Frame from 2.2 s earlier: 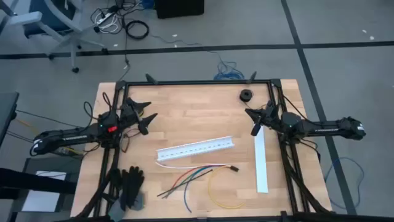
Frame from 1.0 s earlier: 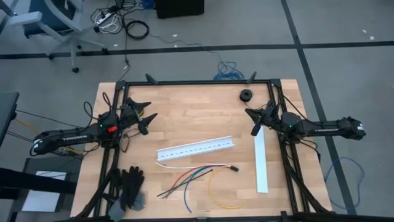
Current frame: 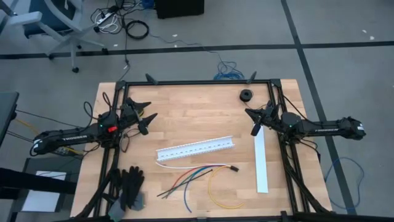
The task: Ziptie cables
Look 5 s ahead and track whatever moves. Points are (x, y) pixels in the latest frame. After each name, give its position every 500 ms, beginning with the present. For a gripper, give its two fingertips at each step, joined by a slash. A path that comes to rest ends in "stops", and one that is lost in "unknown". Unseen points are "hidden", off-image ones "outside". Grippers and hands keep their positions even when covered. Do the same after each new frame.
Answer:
robot's left gripper: (152, 103)/(157, 113) (152, 103)/(157, 113) (152, 103)/(157, 113) (152, 103)/(157, 113) (152, 103)/(157, 113) (151, 102)/(156, 112) (151, 103)/(156, 112) (152, 103)/(156, 112) (155, 108)/(157, 114) (161, 111)/(161, 111) (172, 122)/(172, 122)
robot's right gripper: (245, 110)/(245, 110) (245, 110)/(245, 110) (245, 110)/(245, 110) (245, 110)/(245, 110) (245, 110)/(245, 110) (245, 109)/(246, 109) (245, 109)/(246, 109) (245, 109)/(245, 109) (242, 113)/(242, 113) (231, 115)/(231, 115) (224, 117)/(224, 117)

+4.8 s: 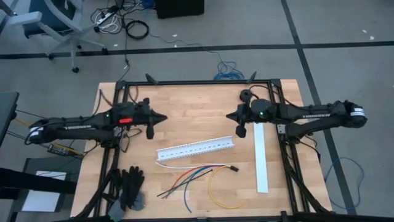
white slotted cable duct: (195, 149) (195, 149) (195, 149) (195, 149) (195, 149) (194, 148) (193, 147) (192, 139) (191, 124) (191, 117) (192, 117)
robot's left gripper: (167, 118)/(167, 118) (174, 125)/(174, 125) (175, 130)/(175, 130) (183, 143)/(183, 143) (187, 153)/(187, 153) (192, 151)/(192, 151) (188, 159)/(188, 159) (187, 146)/(187, 146) (186, 129)/(186, 129) (187, 122)/(187, 122) (195, 126)/(195, 126)
robot's right gripper: (226, 116)/(226, 116) (222, 120)/(222, 120) (219, 128)/(219, 126) (220, 142)/(220, 141) (224, 150)/(224, 150) (216, 144)/(216, 144) (216, 143)/(216, 143) (215, 137)/(215, 137) (215, 123)/(215, 123) (213, 117)/(213, 117) (213, 116)/(213, 116)

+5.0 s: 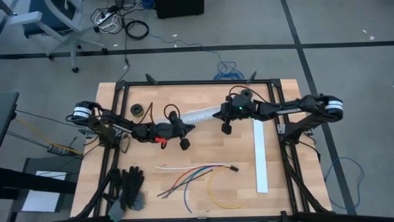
robot's left gripper: (195, 126)/(195, 126) (184, 136)/(184, 136) (185, 159)/(185, 159) (185, 165)/(185, 165) stops
robot's right gripper: (213, 116)/(213, 116) (217, 134)/(217, 134) (219, 151)/(219, 151) (214, 167)/(214, 167) (212, 171)/(212, 170) (212, 169)/(212, 168) (212, 170)/(212, 168) (209, 173)/(209, 170) (212, 171)/(211, 169) stops

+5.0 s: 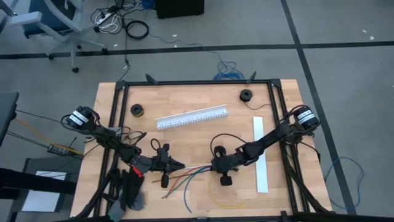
black zip tie: (182, 176) (182, 177) (182, 177) (182, 177) (182, 175) (182, 171) (182, 170) (183, 169) (183, 169) (186, 155) (187, 144)
robot's right gripper: (211, 170)/(211, 170) (211, 168)/(211, 168) (210, 173)/(210, 170) (211, 173)/(211, 171) (209, 173)/(209, 171) (209, 167)/(209, 167) (210, 166)/(210, 166) (212, 169)/(212, 167) (212, 169)/(212, 168) (210, 160)/(210, 160) (210, 150)/(210, 150)

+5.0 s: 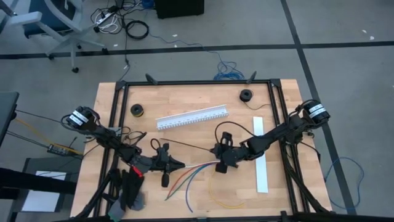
black zip tie: (187, 144) (184, 142) (178, 141) (177, 144) (183, 145) (187, 145) (180, 142) (173, 138) (168, 138) (168, 139) (170, 142)
robot's left gripper: (185, 165)/(185, 165) (187, 155)/(187, 155) (190, 151)/(190, 151) (190, 151)/(190, 151) (192, 160)/(192, 160) (192, 160)/(192, 160) (190, 151)/(190, 151) (196, 150)/(196, 150) (195, 152)/(195, 152) (195, 153)/(195, 153) (196, 161)/(196, 161)
robot's right gripper: (210, 150)/(210, 150) (207, 150)/(207, 150) (203, 151)/(203, 151) (202, 153)/(202, 153) (212, 153)/(212, 153) (206, 154)/(206, 154) (199, 151)/(199, 151) (196, 149)/(196, 148) (196, 152)/(196, 152) (197, 157)/(197, 156) (199, 157)/(199, 157)

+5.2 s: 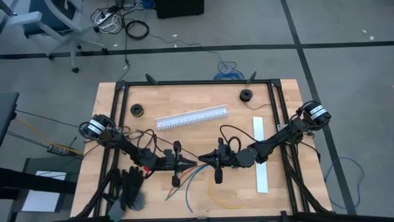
black zip tie: (171, 143) (171, 143) (171, 144) (172, 144) (172, 144) (172, 145) (174, 143) (176, 140) (178, 136) (181, 132) (177, 139)
robot's left gripper: (197, 164)/(197, 164) (197, 158)/(197, 158) (197, 158)/(197, 160) (196, 157)/(196, 159) (196, 158)/(196, 158) (197, 158)/(197, 158) (196, 155)/(196, 155) (197, 157)/(197, 157) (199, 150)/(199, 150) (196, 146)/(196, 146) (195, 146)/(195, 146)
robot's right gripper: (199, 158)/(199, 158) (200, 160)/(200, 160) (200, 162)/(200, 162) (200, 162)/(200, 162) (200, 162)/(200, 162) (201, 162)/(201, 162) (202, 161)/(202, 161) (203, 161)/(203, 160) (206, 156)/(206, 156) (207, 153)/(207, 153) (205, 157)/(205, 157)

